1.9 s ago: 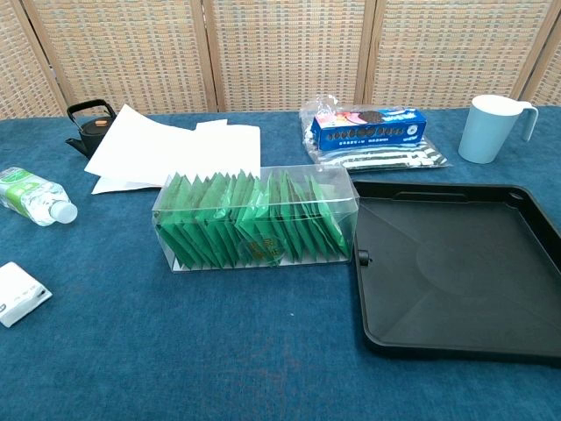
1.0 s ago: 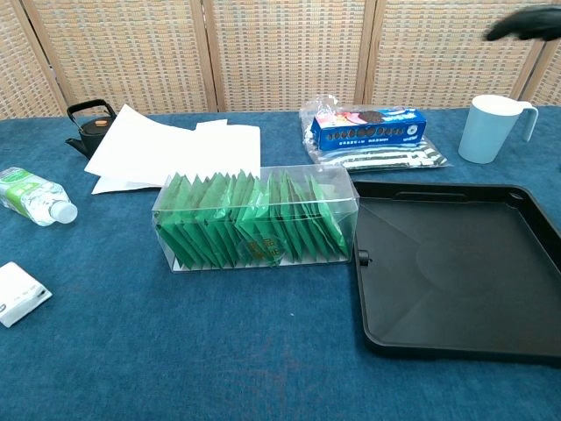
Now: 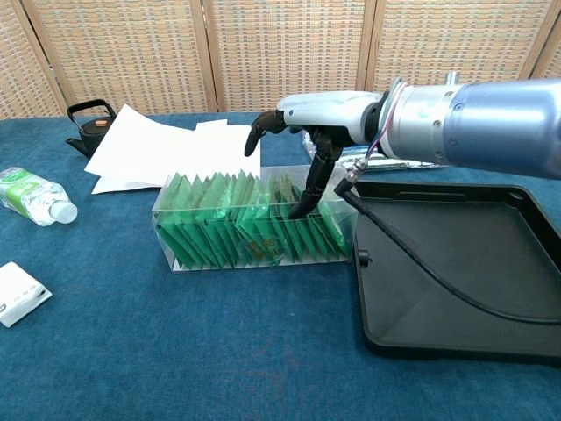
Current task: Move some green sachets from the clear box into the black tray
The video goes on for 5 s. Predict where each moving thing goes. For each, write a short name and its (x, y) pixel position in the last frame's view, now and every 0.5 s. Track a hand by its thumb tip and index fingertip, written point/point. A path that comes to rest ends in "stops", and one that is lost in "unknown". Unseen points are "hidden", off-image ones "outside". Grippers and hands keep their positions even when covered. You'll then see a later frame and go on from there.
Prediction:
clear plastic box lid: (257, 187) (256, 185) (255, 178) (252, 157) (251, 139) (256, 141) stops
five-fingered robot hand: (289, 216)/(247, 154) (287, 215)/(255, 167) (281, 199)/(258, 165) (270, 154)/(253, 128) (262, 102)/(251, 76) (256, 103)/(244, 75) (258, 150)/(228, 116) (260, 185)/(220, 151) (262, 201)/(227, 173) (265, 208)/(238, 184) (267, 209)/(242, 187)

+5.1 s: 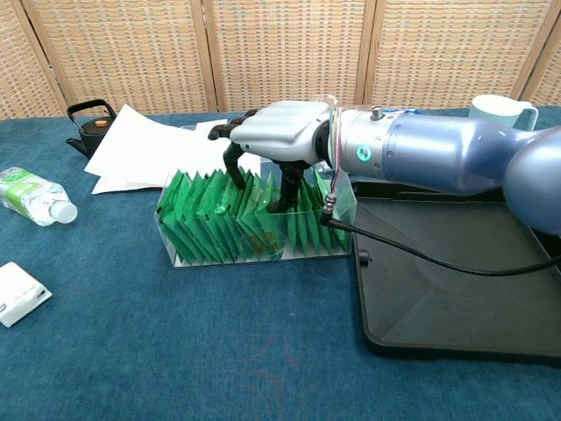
green sachet: (237, 213) (237, 213) (239, 213) (247, 212) (247, 212) (247, 211) (245, 203) (241, 164) (285, 112) (375, 94) (452, 152)
green sachet: (243, 214) (243, 214) (245, 214) (253, 213) (252, 213) (252, 212) (250, 205) (247, 169) (289, 119) (380, 102) (457, 160)
green sachet: (249, 215) (249, 215) (251, 215) (259, 214) (258, 214) (257, 213) (255, 207) (253, 171) (295, 123) (387, 105) (461, 164)
five-fingered robot hand: (267, 209)/(243, 188) (247, 204)/(219, 183) (253, 207)/(229, 191) (259, 203)/(245, 193) (254, 203)/(247, 195) (251, 200)/(249, 195) (249, 190)/(247, 187) (252, 146)/(251, 140) (312, 100)/(308, 95) (414, 82)/(408, 75) (494, 141)/(485, 134)

